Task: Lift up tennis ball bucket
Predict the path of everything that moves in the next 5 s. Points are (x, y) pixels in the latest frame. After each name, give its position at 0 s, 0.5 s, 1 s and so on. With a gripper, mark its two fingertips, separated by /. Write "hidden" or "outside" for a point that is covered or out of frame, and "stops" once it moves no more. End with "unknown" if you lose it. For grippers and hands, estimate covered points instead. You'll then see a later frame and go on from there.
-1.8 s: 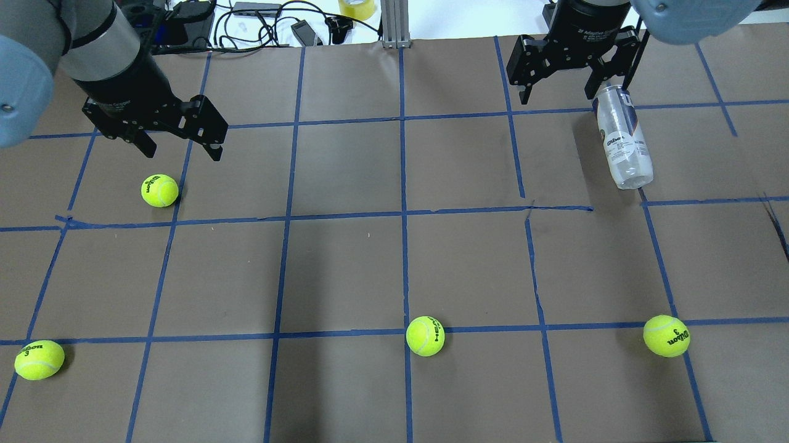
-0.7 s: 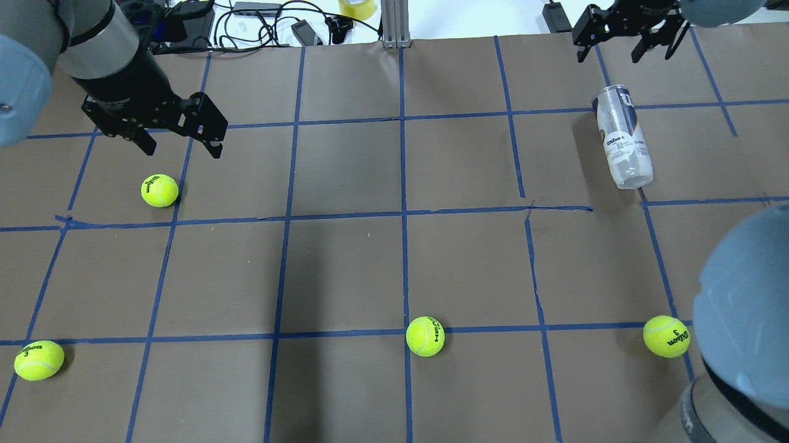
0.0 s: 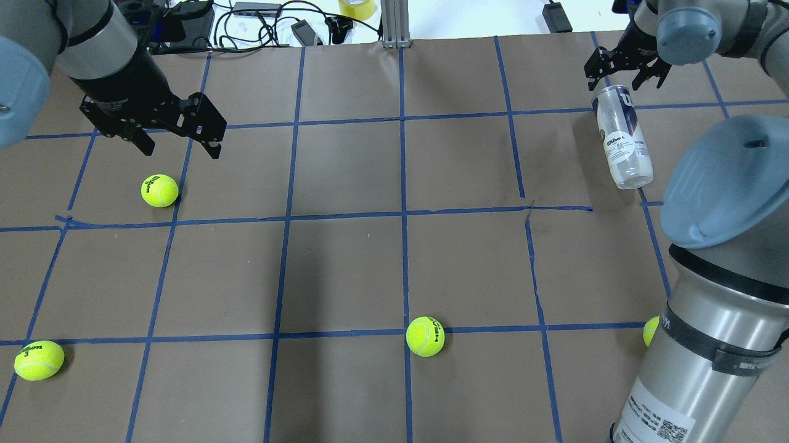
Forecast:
clear tennis ball can: (624, 137) (622, 137) (621, 138) (620, 132) (545, 118) (444, 119) (394, 139) (380, 159) (374, 170) stops
robot's left gripper: (155, 152)/(216, 153) (155, 152)/(216, 154) (155, 153)/(216, 154) (154, 152)/(215, 154) (154, 152)/(215, 153) (155, 154)/(215, 156) (155, 155)/(215, 157) (155, 156)/(215, 157) (156, 157)/(216, 158) (157, 159)/(217, 160) (173, 160)/(230, 160)
robot's right gripper: (592, 87)/(633, 87) (588, 101)/(626, 99) (587, 104)/(623, 102) (580, 83)/(613, 79) (464, 82)/(492, 64) (361, 123)/(371, 90) (341, 156)/(342, 123) (327, 176)/(331, 142) (327, 170)/(335, 131) (383, 123)/(401, 86) (478, 92)/(515, 66)

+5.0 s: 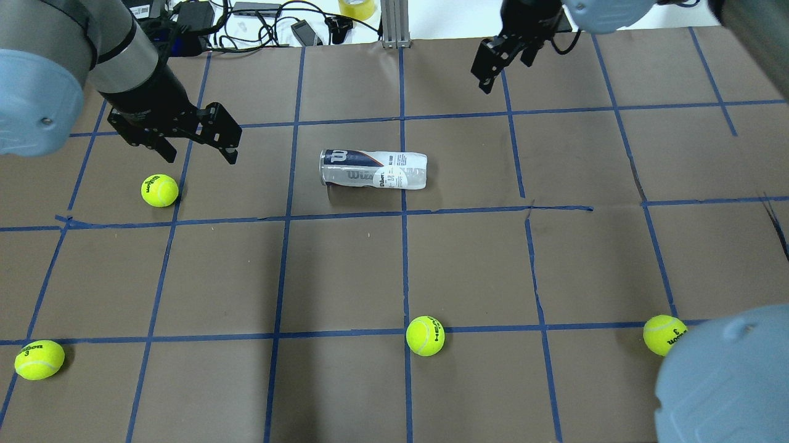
clear tennis ball can: (374, 170) (374, 170) (374, 170) (374, 170) (374, 170) (374, 170) (377, 168) (358, 145) (321, 109) (316, 110) (315, 116)
robot's left gripper: (176, 159)/(233, 159) (240, 144)/(285, 138) (278, 141)/(316, 134) (301, 149)/(333, 140) (315, 160)/(345, 149) (323, 161)/(352, 145) (343, 156)/(356, 148) (339, 128)/(343, 124) (311, 72)/(313, 71) (304, 73)/(306, 73) (320, 89)/(323, 89)
robot's right gripper: (484, 90)/(523, 66) (563, 70)/(620, 60) (568, 73)/(626, 66) (571, 75)/(629, 67) (571, 72)/(629, 64) (575, 67)/(636, 60) (558, 71)/(625, 72) (538, 79)/(606, 81) (540, 86)/(608, 86) (539, 92)/(606, 93) (539, 92)/(606, 93)

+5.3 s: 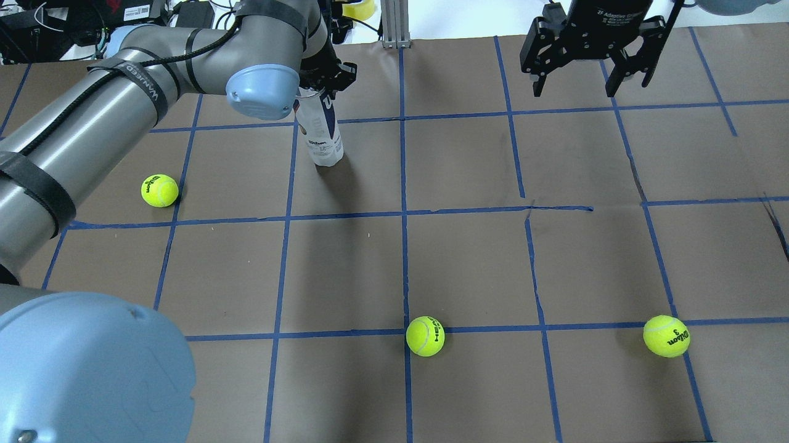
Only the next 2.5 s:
robot's left gripper: (327, 94)/(331, 94) (315, 89)/(346, 90) (280, 64)/(334, 63) (194, 79)/(251, 76) (167, 116)/(227, 111) (156, 131)/(219, 125)
robot's right gripper: (539, 92)/(605, 93) (540, 92)/(606, 91) (540, 92)/(606, 91) (548, 82)/(615, 75) (555, 73)/(624, 65) (561, 82)/(632, 73)

